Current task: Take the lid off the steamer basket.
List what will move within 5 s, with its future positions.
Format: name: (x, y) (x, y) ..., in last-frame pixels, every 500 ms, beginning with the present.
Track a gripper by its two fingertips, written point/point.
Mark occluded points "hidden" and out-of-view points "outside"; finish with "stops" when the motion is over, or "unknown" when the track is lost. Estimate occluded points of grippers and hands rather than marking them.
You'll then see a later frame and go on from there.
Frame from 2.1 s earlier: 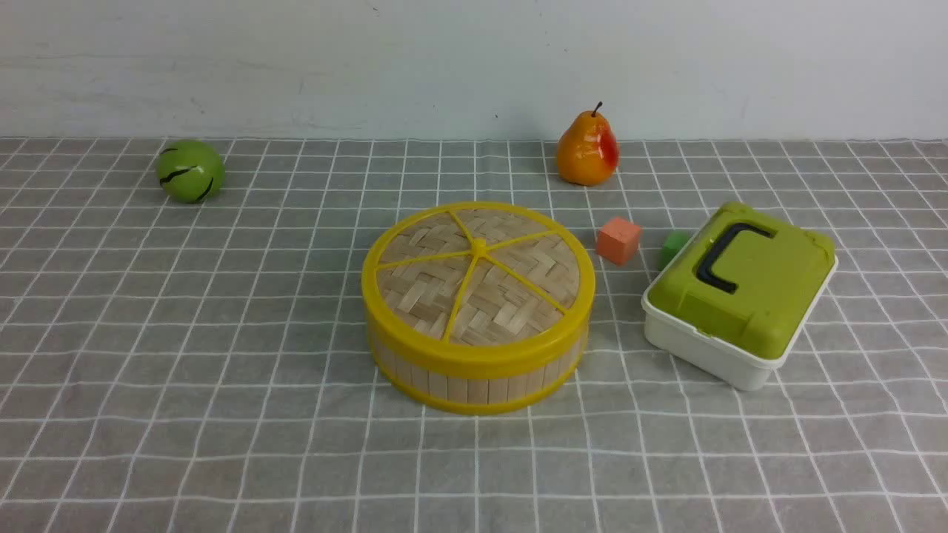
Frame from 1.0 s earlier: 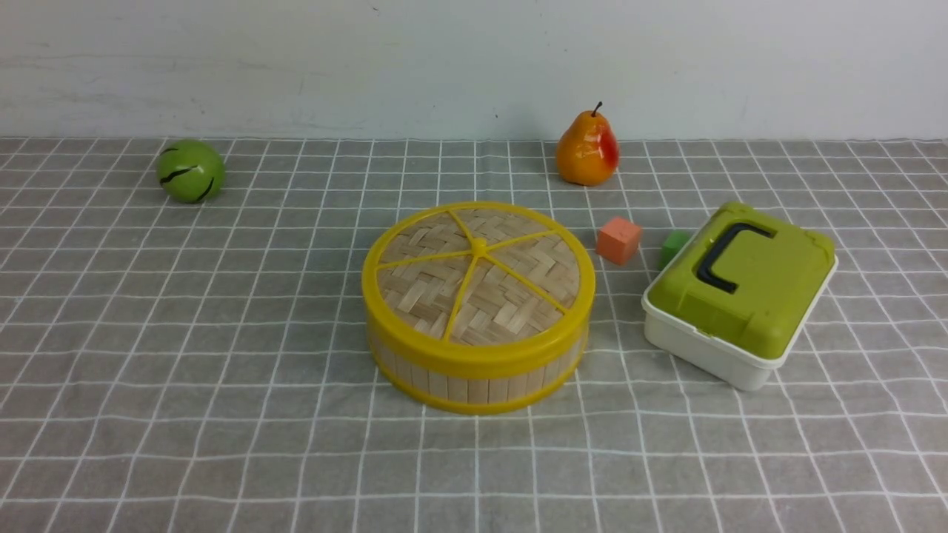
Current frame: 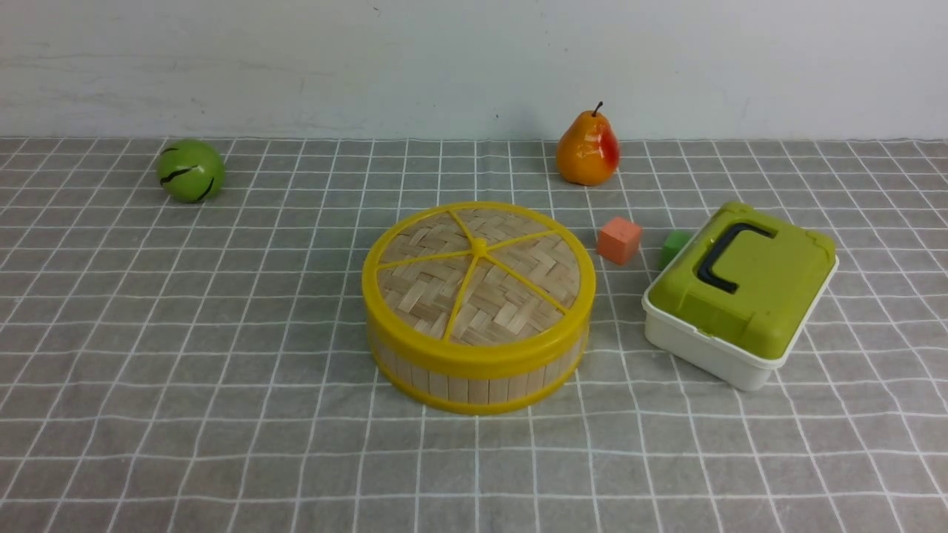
yellow-rimmed woven steamer lid: (478, 286) (478, 286) (478, 286) (478, 286) (478, 286) (478, 286) (478, 286) (478, 286) (478, 286) (458, 276) (357, 229)
robot's left gripper: outside outside outside outside (2, 172)/(2, 172) (310, 185)/(310, 185) (474, 206)/(477, 207) (461, 231)/(497, 245) (471, 243)/(495, 253) (477, 232)/(489, 237) (446, 139)/(460, 144)

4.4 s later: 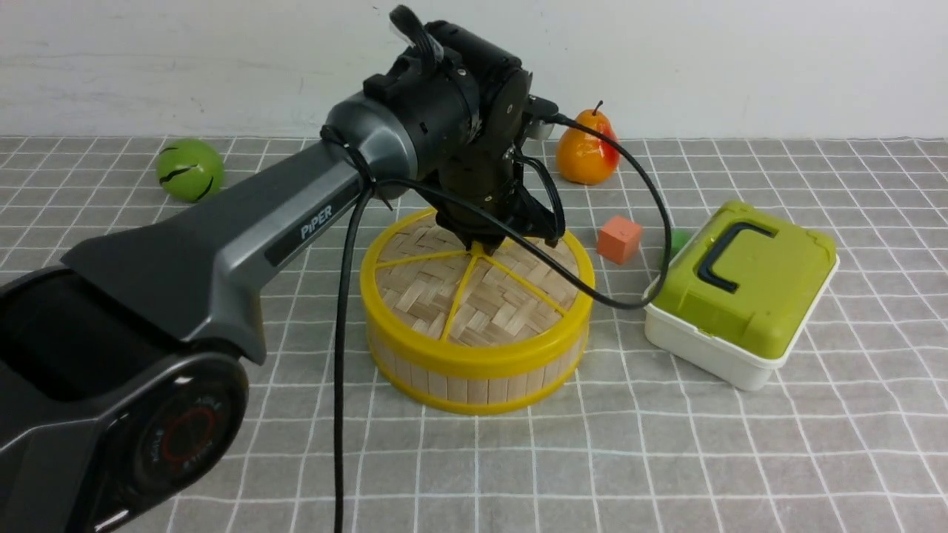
yellow-rimmed woven steamer lid: (478, 286) (377, 239) (276, 192) (212, 303) (250, 323) stops
robot's left gripper: (477, 238)/(489, 243) (462, 167)/(476, 172) (264, 35)/(281, 37) (205, 252)/(219, 252) (243, 285)/(259, 284) (183, 154)/(226, 147) outside/(32, 216) outside outside outside outside

